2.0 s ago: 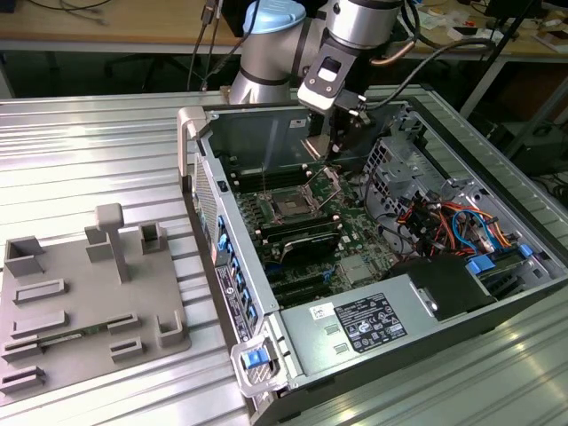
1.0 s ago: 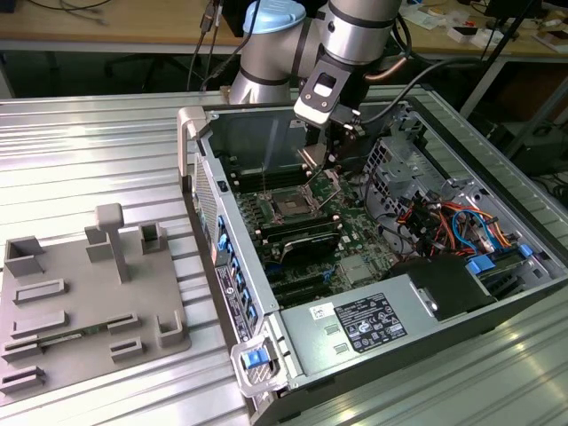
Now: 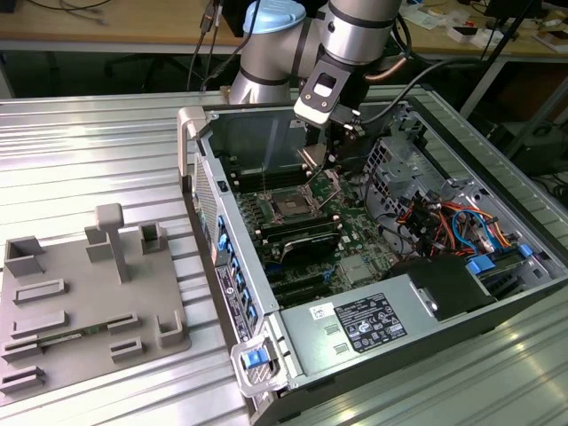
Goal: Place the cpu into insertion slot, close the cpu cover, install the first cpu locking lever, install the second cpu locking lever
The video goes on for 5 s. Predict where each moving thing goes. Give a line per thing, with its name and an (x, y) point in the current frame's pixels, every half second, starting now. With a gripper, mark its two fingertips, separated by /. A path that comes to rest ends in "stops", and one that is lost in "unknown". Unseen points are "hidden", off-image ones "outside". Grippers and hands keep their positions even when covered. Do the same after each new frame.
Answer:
square silver CPU: (312, 156) (312, 159) (310, 162) (308, 165) (305, 169) (303, 172) (300, 176) (300, 176) (299, 177) (298, 180) (296, 183)
gripper: (328, 162)/(313, 143) (327, 164)/(312, 145) (326, 168)/(311, 149) (325, 171)/(310, 152) (322, 177)/(308, 157) (315, 181)/(302, 161) (313, 182)/(301, 162) (313, 183)/(300, 163) (313, 183)/(300, 164) (311, 184)/(299, 165) (309, 190)/(298, 171)

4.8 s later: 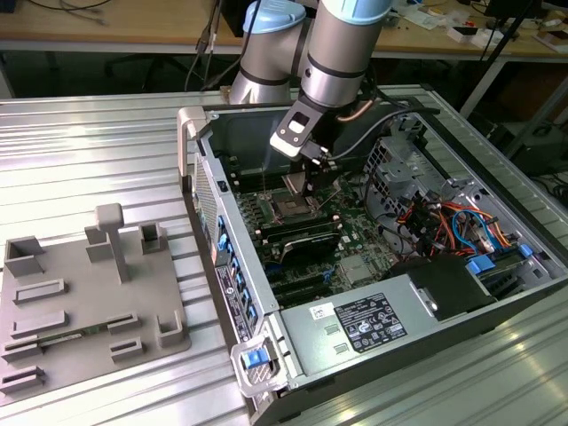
square silver CPU: (296, 183) (296, 184) (296, 185) (295, 187) (294, 189) (293, 191) (292, 194) stops
gripper: (309, 188)/(298, 168) (309, 191)/(298, 172) (309, 191)/(298, 172) (309, 191)/(298, 172) (309, 193)/(297, 174) (307, 197)/(296, 178) (304, 200)/(293, 181) stops

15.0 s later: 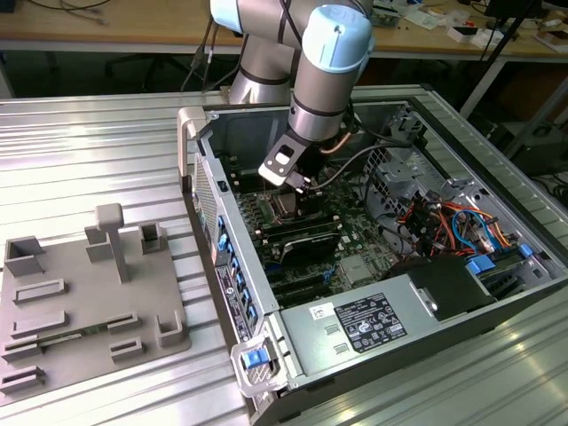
gripper: (301, 213)/(289, 190) (301, 213)/(289, 189) (303, 208)/(291, 184) (305, 203)/(292, 180) (299, 191)/(298, 188) (299, 190)/(298, 188) (299, 190)/(298, 188) (299, 189)/(298, 187) (299, 189)/(298, 187) (299, 188)/(298, 186) (302, 185)/(300, 183)

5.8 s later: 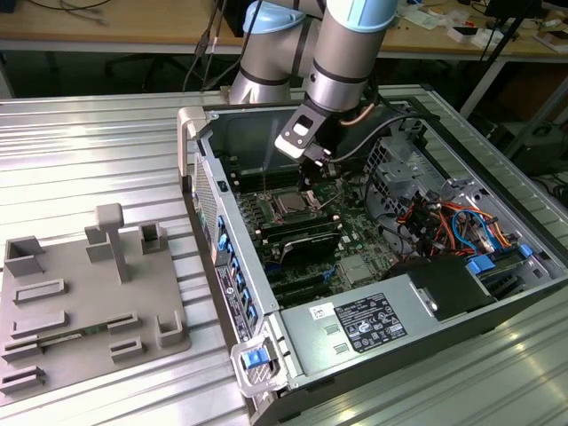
gripper: (308, 184)/(307, 182) (309, 182)/(308, 180) (310, 180)/(309, 178) (313, 180)/(312, 178) (315, 179)/(313, 177) (315, 179)/(313, 177) (315, 178)/(314, 176) stops

